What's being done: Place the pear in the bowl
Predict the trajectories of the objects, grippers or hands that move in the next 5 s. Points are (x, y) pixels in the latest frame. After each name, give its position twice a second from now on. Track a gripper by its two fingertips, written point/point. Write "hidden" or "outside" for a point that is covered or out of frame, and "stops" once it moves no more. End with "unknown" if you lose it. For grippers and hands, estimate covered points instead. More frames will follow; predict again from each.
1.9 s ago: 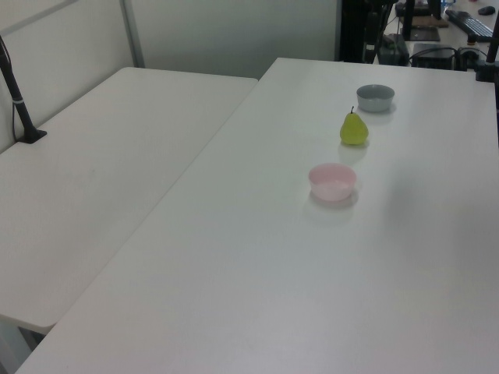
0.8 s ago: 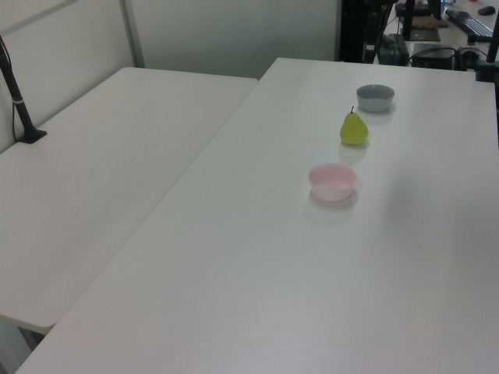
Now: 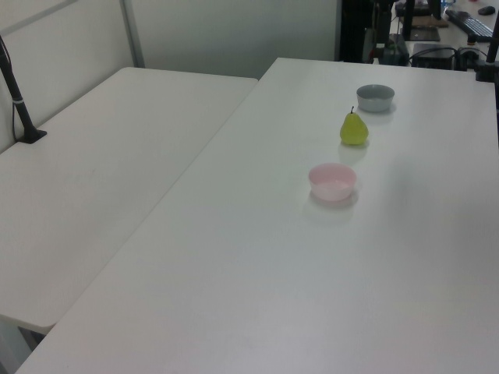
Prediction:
green pear: (354, 129) (354, 129) (354, 129) (354, 129) (354, 129) (354, 129) (352, 125) (354, 107) (361, 81) (370, 65) (370, 67)
gripper: (376, 43)/(378, 58) (386, 38)/(390, 53) (388, 54)/(390, 70) (368, 93)/(364, 108) (359, 112)/(353, 128) (356, 123)/(350, 138) (354, 127)/(350, 138) (355, 108)/(351, 119) (363, 80)/(359, 90) (372, 64)/(369, 74) (370, 66)/(371, 76)

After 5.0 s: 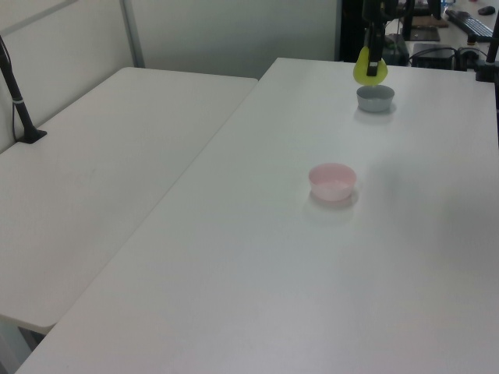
green pear: (370, 67) (367, 77) (352, 101) (339, 126) (331, 154) (330, 167) (331, 177) stops
gripper: (370, 66)/(371, 76) (365, 75)/(372, 85) (351, 99)/(354, 110) (341, 122)/(338, 134) (333, 157)/(329, 170) (331, 169)/(327, 182) (332, 166)/(326, 183) (337, 141)/(329, 158) (358, 96)/(348, 110) (382, 66)/(371, 78) (390, 47)/(382, 58)

